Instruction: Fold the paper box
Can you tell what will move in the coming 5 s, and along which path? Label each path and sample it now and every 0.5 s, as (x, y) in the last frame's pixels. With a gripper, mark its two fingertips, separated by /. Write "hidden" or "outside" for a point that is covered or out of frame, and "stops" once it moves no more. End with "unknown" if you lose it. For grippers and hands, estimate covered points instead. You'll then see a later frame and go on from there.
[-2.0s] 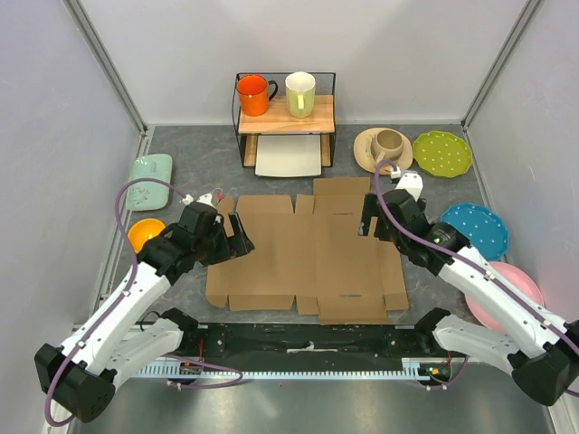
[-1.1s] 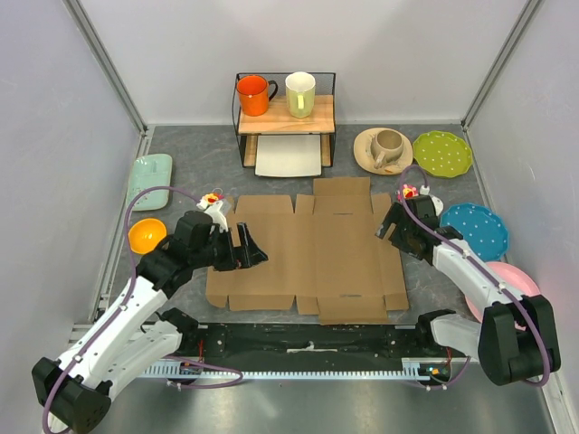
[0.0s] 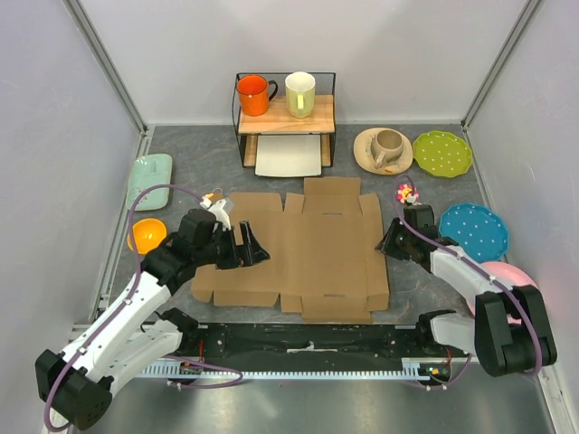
brown cardboard box: (294, 250) (297, 244) (314, 216) (306, 229) (303, 236) (317, 216) (341, 177) (334, 202) (310, 225) (301, 249) (320, 260)
robot's left gripper: (246, 258)/(268, 255) (247, 250)/(269, 247) (231, 200)/(258, 198) (229, 158)/(260, 171) (249, 144)/(276, 167) (269, 150)/(269, 150) (256, 119)/(256, 119) (253, 173)/(253, 173) (255, 219)/(255, 219) (231, 232)/(231, 232) (253, 222)/(253, 222)
robot's right gripper: (378, 248)/(381, 249) (379, 234)/(379, 234) (375, 185)/(375, 185) (363, 193)/(363, 193) (361, 204)/(361, 204) (359, 206)/(370, 197) (379, 152)/(413, 143) (446, 124)/(483, 131) (436, 143)/(472, 151) (384, 200)/(416, 205) (359, 230)/(387, 235)

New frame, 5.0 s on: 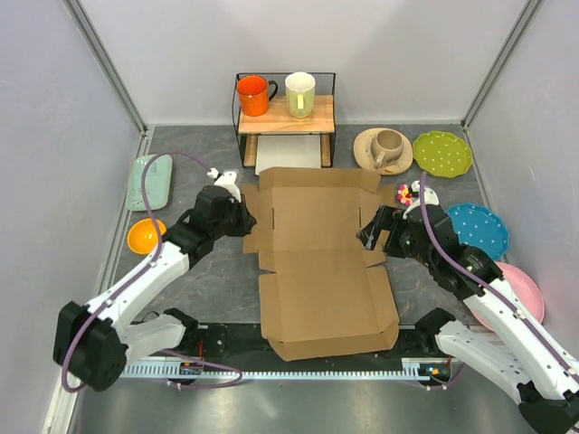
brown cardboard box: (322, 260) (316, 269) (311, 277) (313, 269) (314, 270) (313, 272) (301, 277) (291, 271) (300, 275) (304, 282) (305, 285)
robot's left gripper: (255, 220)/(255, 220) (258, 214)/(258, 214) (264, 216)/(264, 216) (264, 210)/(264, 210) (265, 212)/(265, 212) (268, 213)/(268, 213) (266, 216)/(266, 216) (250, 213)/(257, 215) (246, 226)/(255, 228) (254, 233)/(265, 234) (258, 234)/(273, 235)
robot's right gripper: (359, 233)/(387, 238) (361, 236)/(390, 241) (354, 207)/(385, 209) (321, 178)/(351, 172) (313, 186)/(339, 174) (318, 183)/(325, 179) (320, 194)/(320, 194) (327, 196)/(327, 196) (326, 200)/(326, 200) (323, 205)/(323, 205) (321, 207)/(321, 207)

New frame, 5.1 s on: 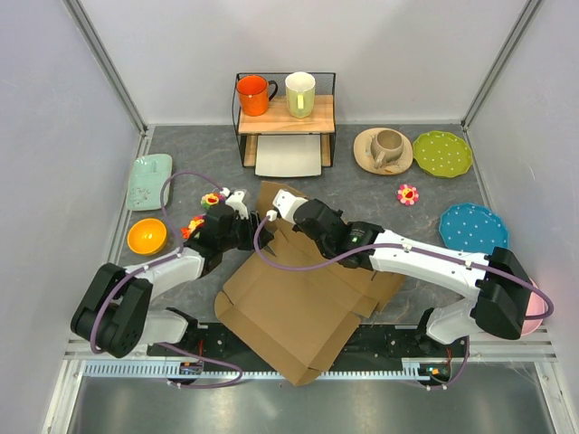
robot's left gripper: (261, 235)/(272, 236) (278, 245)/(282, 246) (289, 253)/(296, 258) (277, 227)/(291, 234) (265, 209)/(282, 215) (265, 203)/(281, 211) (286, 204)/(289, 205) (277, 205)/(287, 211) (231, 198)/(257, 202) (238, 206)/(262, 208) (260, 200)/(264, 201)

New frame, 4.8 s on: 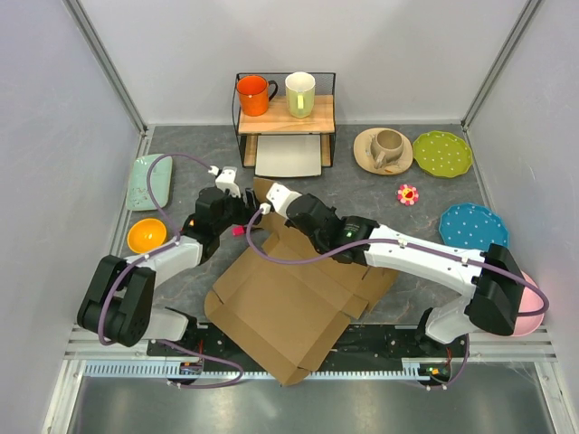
brown cardboard box: (296, 285) (298, 286) (306, 285) (306, 281) (302, 273) (302, 267) (303, 266) (307, 271) (310, 273) (309, 275) (318, 263)
robot's left gripper: (246, 203)/(265, 205) (266, 206)/(266, 206) (265, 213)/(265, 213) (264, 212)/(264, 212) (268, 206)/(268, 206) (270, 206)/(270, 206) (267, 208)/(273, 209) (261, 208)/(269, 210) (255, 207)/(265, 208) (245, 203)/(259, 204) (250, 208)/(263, 208)
robot's right gripper: (314, 205)/(314, 205) (315, 205)/(315, 205) (319, 206)/(324, 201) (328, 206)/(328, 205) (329, 195)/(329, 195) (325, 193)/(325, 193) (321, 202)/(321, 202) (325, 204)/(325, 204) (327, 206)/(327, 206) (323, 207)/(323, 207) (321, 199)/(321, 199)

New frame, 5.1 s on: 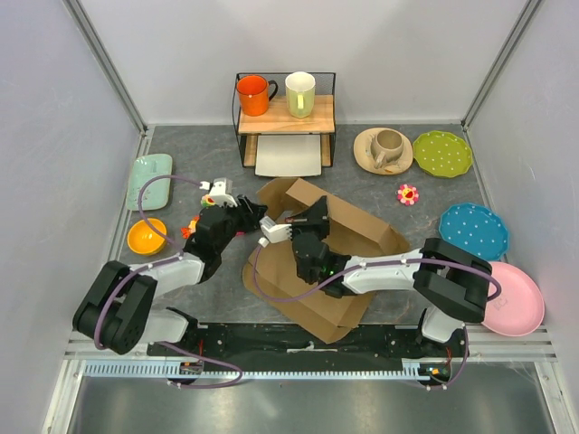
brown cardboard box: (321, 259) (319, 261) (319, 264) (320, 265) (321, 265) (322, 268) (322, 268) (322, 269) (322, 270) (322, 272) (320, 275)
robot's left gripper: (253, 206)/(266, 205) (255, 201)/(267, 200) (266, 204)/(277, 205) (282, 208)/(293, 211) (278, 199)/(291, 204) (280, 201)/(292, 205) (291, 207)/(291, 207) (290, 209)/(290, 209) (291, 201)/(291, 201) (292, 204)/(292, 204) (292, 216)/(292, 216)
robot's right gripper: (324, 195)/(324, 195) (336, 205)/(336, 205) (340, 208)/(340, 208) (342, 209)/(342, 209) (344, 209)/(344, 209) (345, 210)/(345, 210) stops

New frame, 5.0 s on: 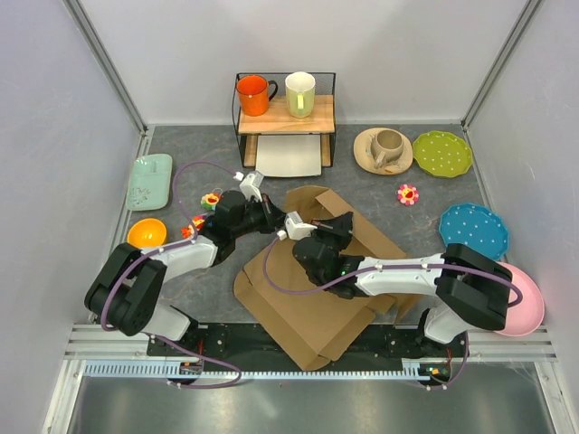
brown cardboard box: (320, 276) (321, 279) (321, 282) (321, 283) (321, 285) (322, 287) (323, 288) (321, 288) (319, 287) (316, 287) (319, 280)
robot's left gripper: (292, 217)/(292, 217) (298, 226)/(300, 227) (292, 245)/(298, 245) (268, 229)/(275, 230) (291, 209)/(297, 209) (306, 223)/(310, 224) (296, 235)/(305, 239) (296, 225)/(311, 233) (309, 222)/(311, 225) (310, 219)/(310, 219) (303, 213)/(303, 213)
robot's right gripper: (348, 212)/(348, 212) (349, 217)/(349, 217) (347, 220)/(347, 220) (347, 221)/(347, 221) (344, 225)/(344, 225) (344, 225)/(344, 225) (343, 225)/(343, 225) (339, 227)/(339, 227) (336, 226)/(336, 226) (328, 227)/(333, 218) (311, 224)/(339, 206)

